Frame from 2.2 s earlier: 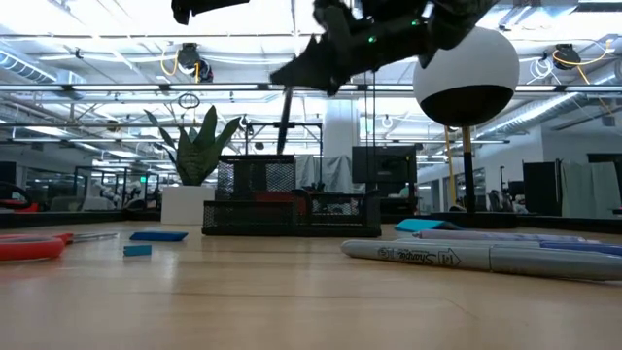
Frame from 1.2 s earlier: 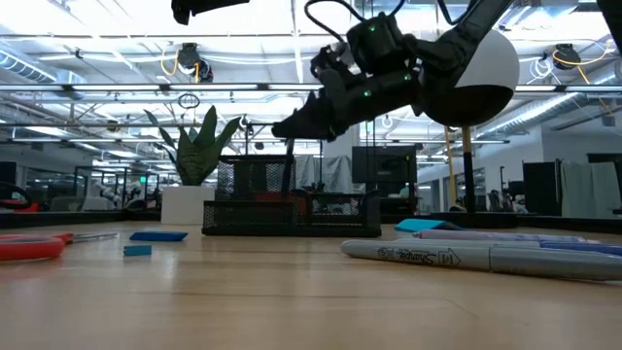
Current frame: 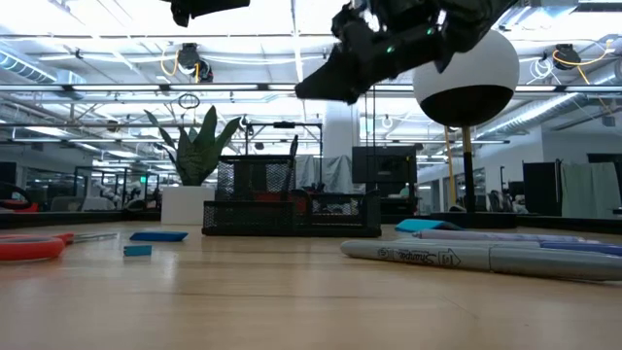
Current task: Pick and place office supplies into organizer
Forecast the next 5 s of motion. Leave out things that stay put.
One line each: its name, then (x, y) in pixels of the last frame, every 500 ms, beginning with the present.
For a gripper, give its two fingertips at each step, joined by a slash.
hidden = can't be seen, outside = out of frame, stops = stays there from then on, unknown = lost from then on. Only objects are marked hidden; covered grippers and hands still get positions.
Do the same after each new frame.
lavender pen: (505, 238) (505, 238) (505, 238) (505, 238) (505, 238) (505, 238) (501, 231) (494, 220) (412, 92) (380, 61) (348, 29)
robot's left gripper: (249, 1)/outside (249, 1)/outside (249, 1)/outside (249, 2)/outside (249, 2)/outside (249, 2)/outside (249, 2)/outside (249, 2)/outside (249, 4)/outside outside outside
robot's right gripper: (301, 87)/(302, 91) (316, 62)/(316, 65) (367, 98)/(364, 98) (442, 142)/(437, 143) (491, 157)/(487, 161) (511, 221)/(504, 219) (524, 254)/(521, 253) (502, 210)/(500, 210) (412, 91)/(412, 91) outside/(340, 1) (320, 14)/(320, 16)

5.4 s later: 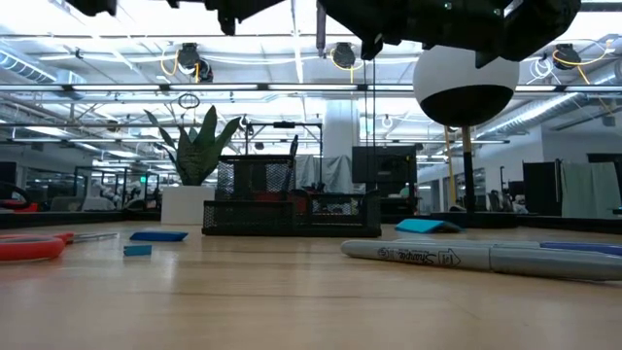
lavender pen: (322, 4) (322, 4) (322, 4) (322, 4) (318, 3) (309, 0) (285, 0) (286, 0) hidden hidden hidden
robot's right gripper: outside/(321, 2) (321, 1)/(321, 3) (321, 0)/(321, 2) (321, 1)/(321, 3) (321, 1)/(321, 3) outside/(322, 2) outside outside outside outside outside

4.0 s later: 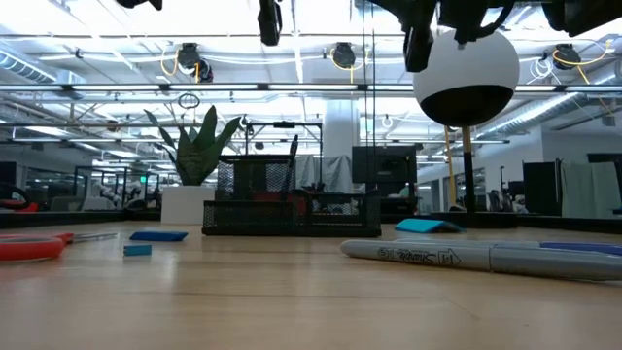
lavender pen: hidden hidden hidden hidden hidden hidden (323, 53) (317, 63) (311, 73) (302, 93) (291, 121)
robot's right gripper: outside outside outside outside outside (338, 6)/(338, 4) (307, 36)/(308, 37) (307, 44)/(307, 46) (307, 46)/(307, 47) (284, 80)/(284, 80) (279, 106)/(279, 107)

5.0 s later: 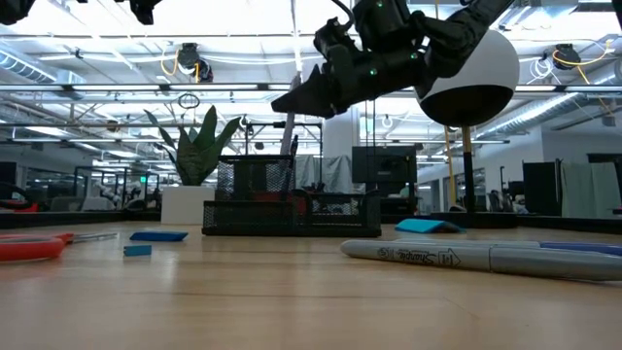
black pen: (288, 182) (275, 186) (262, 191) stops
lavender pen: (291, 121) (276, 153) (261, 186) (258, 193) stops
robot's right gripper: (279, 106)/(279, 107) (277, 100)/(278, 103) (307, 49)/(305, 54) (353, 6)/(345, 14) (348, 27)/(343, 32) (380, 14)/(372, 25) outside/(393, 4) (479, 33)/(467, 50) (498, 143)/(492, 146) (506, 166)/(502, 170) (525, 201)/(520, 205)

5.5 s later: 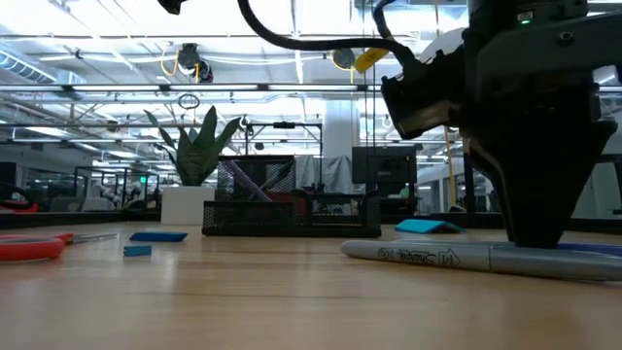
gray marker with blue cap: (517, 249) (517, 249) (517, 249) (517, 249) (520, 249) (448, 142) (364, 70) (334, 2) (330, 2) (328, 2) (317, 2)
robot's right gripper: (592, 312)/(579, 302) (551, 272)/(542, 266) (556, 274)/(543, 268) (544, 272)/(535, 268) (536, 260)/(531, 259) (461, 133)/(459, 134) (371, 76)/(372, 77) outside outside outside outside

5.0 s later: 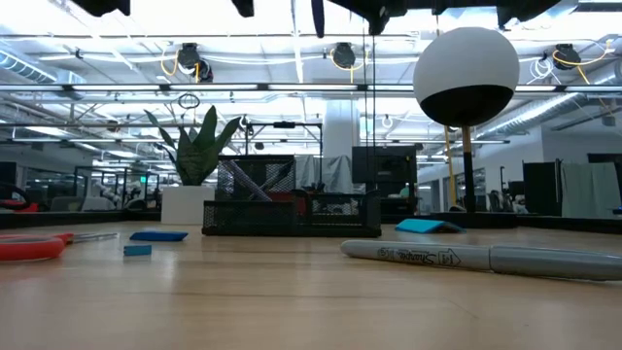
gray marker with blue cap: (317, 2) (315, 2) (315, 2) (315, 1) hidden hidden hidden hidden hidden hidden (355, 4)
robot's right gripper: outside outside outside outside outside outside outside outside outside outside (329, 2)/(329, 4)

